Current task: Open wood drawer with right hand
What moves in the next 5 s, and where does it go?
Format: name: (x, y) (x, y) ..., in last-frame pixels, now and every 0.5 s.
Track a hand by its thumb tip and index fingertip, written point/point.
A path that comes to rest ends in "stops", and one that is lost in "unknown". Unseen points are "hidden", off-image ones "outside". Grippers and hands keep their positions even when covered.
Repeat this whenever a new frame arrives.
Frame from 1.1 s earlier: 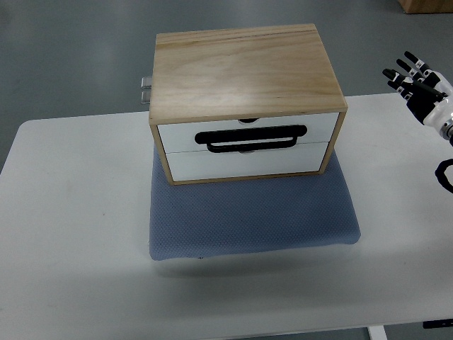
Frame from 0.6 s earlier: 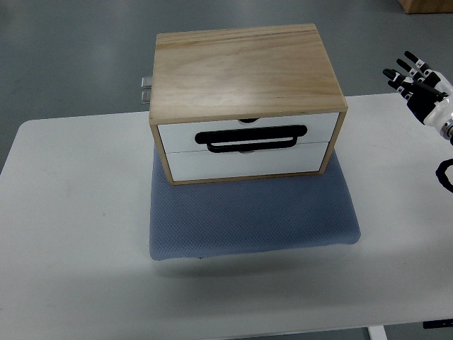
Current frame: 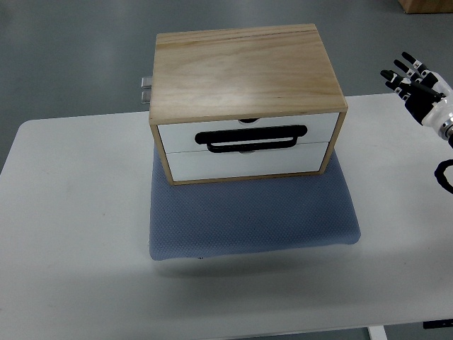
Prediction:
black and white robot hand: (384, 73)/(403, 54) (384, 73)/(403, 54) (388, 63)/(409, 41) (398, 44)/(417, 10) (359, 33)/(343, 0) (303, 104)/(256, 48) (287, 165)/(234, 123) (278, 175)/(226, 137) (282, 181)/(230, 143) (287, 188)/(234, 148) (294, 188)/(239, 149)

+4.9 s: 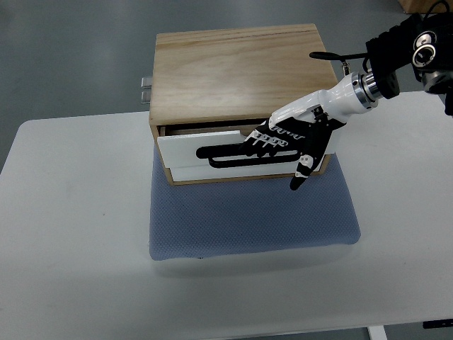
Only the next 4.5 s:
black and white robot hand: (293, 188)/(239, 149) (295, 189)/(240, 149) (294, 194)/(238, 153) (300, 198)/(243, 156) (302, 192)/(243, 147) (304, 185)/(243, 138) (310, 81)/(265, 32) outside outside (413, 19)/(427, 6)

